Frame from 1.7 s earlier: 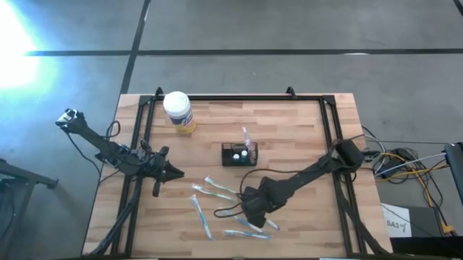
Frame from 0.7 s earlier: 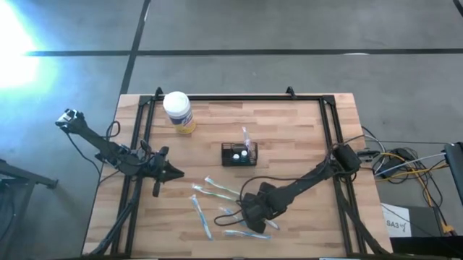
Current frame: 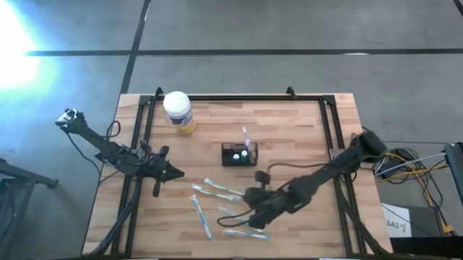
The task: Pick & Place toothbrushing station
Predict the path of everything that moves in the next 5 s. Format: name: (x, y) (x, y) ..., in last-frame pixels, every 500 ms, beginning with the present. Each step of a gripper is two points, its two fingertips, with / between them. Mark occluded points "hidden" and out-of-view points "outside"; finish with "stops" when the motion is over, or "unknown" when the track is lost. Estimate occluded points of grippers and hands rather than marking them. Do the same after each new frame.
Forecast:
wrapped purple toothbrush: (252, 201) (246, 191) (239, 181) (232, 171) (230, 171) (228, 172) (225, 165) (221, 147) (223, 145) (226, 147) (229, 149)
robot's left gripper: (183, 173)/(183, 175) (190, 171)/(190, 173) (208, 160)/(207, 171) (226, 164)/(224, 178) (234, 161)/(233, 175) (233, 169)/(233, 171) (225, 166)/(225, 167) (223, 140)/(223, 141) (227, 138)/(227, 139) (232, 141)/(232, 142) (232, 142)/(232, 143)
robot's right gripper: (242, 199)/(242, 198) (232, 182)/(232, 182) (228, 174)/(228, 173) (228, 167)/(228, 167) (228, 166)/(228, 166) (228, 166)/(228, 166) (237, 163)/(237, 160) (251, 172)/(251, 169) (255, 172)/(255, 170) (259, 169)/(259, 167) (292, 162)/(292, 162)

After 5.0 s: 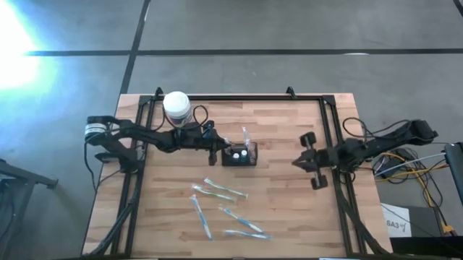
robot's left gripper: (232, 142)/(232, 143) (232, 139)/(233, 143) (230, 133)/(232, 145) (205, 125)/(206, 138) (185, 128)/(185, 142) (185, 139)/(185, 142) (187, 144)/(187, 144) (187, 146)/(187, 147) stops
robot's right gripper: (292, 162)/(292, 162) (295, 154)/(295, 154) (295, 154)/(295, 154) (295, 154)/(295, 154) (295, 154)/(295, 153) (295, 154)/(295, 154) (293, 155)/(293, 155) (274, 158)/(274, 158) (248, 175)/(248, 175) (241, 194)/(241, 188) (241, 197)/(242, 189)

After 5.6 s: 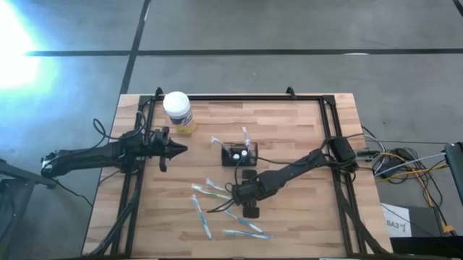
wrapped green toothbrush: (226, 190) (225, 192) (227, 184) (235, 181) (236, 177) (232, 171) (229, 167) (229, 166) (215, 167) (190, 155) (177, 149)
wrapped green toothbrush: (214, 194) (214, 201) (213, 206) stops
wrapped blue toothbrush: (202, 217) (200, 220) (198, 226) stops
robot's left gripper: (188, 148)/(188, 149) (188, 148)/(188, 149) (187, 151)/(187, 151) (185, 151)/(185, 152) (194, 147)/(192, 153) (217, 151)/(214, 162) (232, 158)/(229, 169) (231, 167)/(230, 168) (221, 169)/(221, 170) (189, 152)/(189, 153) (180, 148)/(180, 149)
robot's right gripper: (242, 200)/(242, 193) (242, 192)/(242, 191) (237, 189)/(237, 189) (240, 177)/(240, 176) (237, 176)/(237, 175) (235, 168)/(235, 167) (235, 168)/(235, 167) (235, 169)/(235, 168) (237, 172)/(237, 166) (258, 172)/(258, 167) (286, 164)/(286, 163)

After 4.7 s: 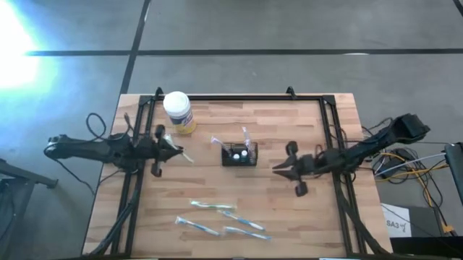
wrapped green toothbrush: (179, 149) (176, 148) (176, 146) (195, 148) (208, 149) (214, 150) (220, 152) (223, 153) stops
robot's left gripper: (184, 149)/(184, 150) (181, 149)/(181, 150) (181, 146)/(181, 147) (198, 147)/(198, 148) (218, 147)/(218, 148) (227, 147)/(227, 148) (230, 148)/(231, 150) (232, 151)/(233, 156) (225, 141)/(227, 155) (197, 144)/(195, 160) (189, 154)/(189, 155)
robot's right gripper: (272, 171)/(272, 169) (286, 162)/(286, 162) stops

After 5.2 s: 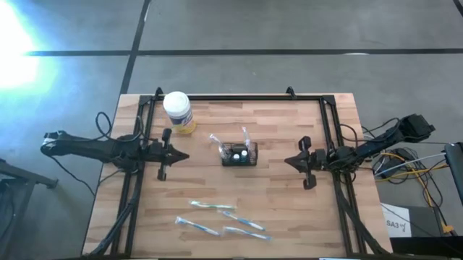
wrapped green toothbrush: (213, 206) (213, 206) (213, 206) (213, 206) (213, 206) (209, 210) (205, 214) (210, 209) (228, 191) (232, 183) (226, 167)
robot's left gripper: (187, 155)/(187, 155) (184, 155)/(184, 156) (184, 151)/(184, 152) (184, 151)/(184, 151) (184, 152)/(184, 152) (185, 152)/(185, 153) (185, 155)/(185, 155) (184, 164)/(184, 165) (185, 164)/(185, 165) (189, 154)/(189, 154) (196, 153)/(196, 155)
robot's right gripper: (285, 160)/(285, 160) (264, 170)/(264, 169) (228, 180)/(228, 180) (204, 206)/(204, 200) (206, 211)/(206, 202) (211, 206)/(211, 201) (203, 200)/(203, 200) (203, 214)/(203, 213) (226, 192)/(225, 192) (230, 183)/(230, 183) (226, 170)/(226, 169)

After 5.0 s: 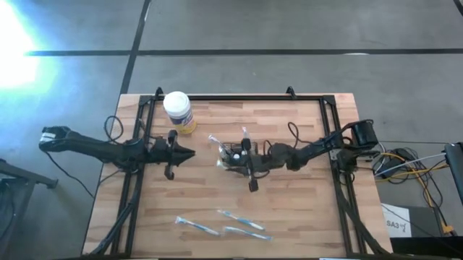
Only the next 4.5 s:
wrapped green toothbrush: (226, 167) (226, 162) (225, 161) (224, 160) (220, 158) (205, 153) (191, 148) (202, 147) (213, 146) (222, 145)
robot's left gripper: (196, 153)/(196, 155) (212, 148)/(213, 157) (226, 154)/(226, 163) (229, 158)/(229, 159) (223, 158)/(223, 159) (195, 149)/(195, 150) (192, 145)/(193, 146) (202, 136)/(202, 137) (224, 137)/(225, 138) (229, 140)/(229, 141)
robot's right gripper: (226, 170)/(226, 169) (225, 163)/(225, 163) (225, 161)/(225, 161) (225, 161)/(225, 161) (229, 166)/(228, 158) (266, 162)/(265, 153) (284, 153)/(284, 152) stops

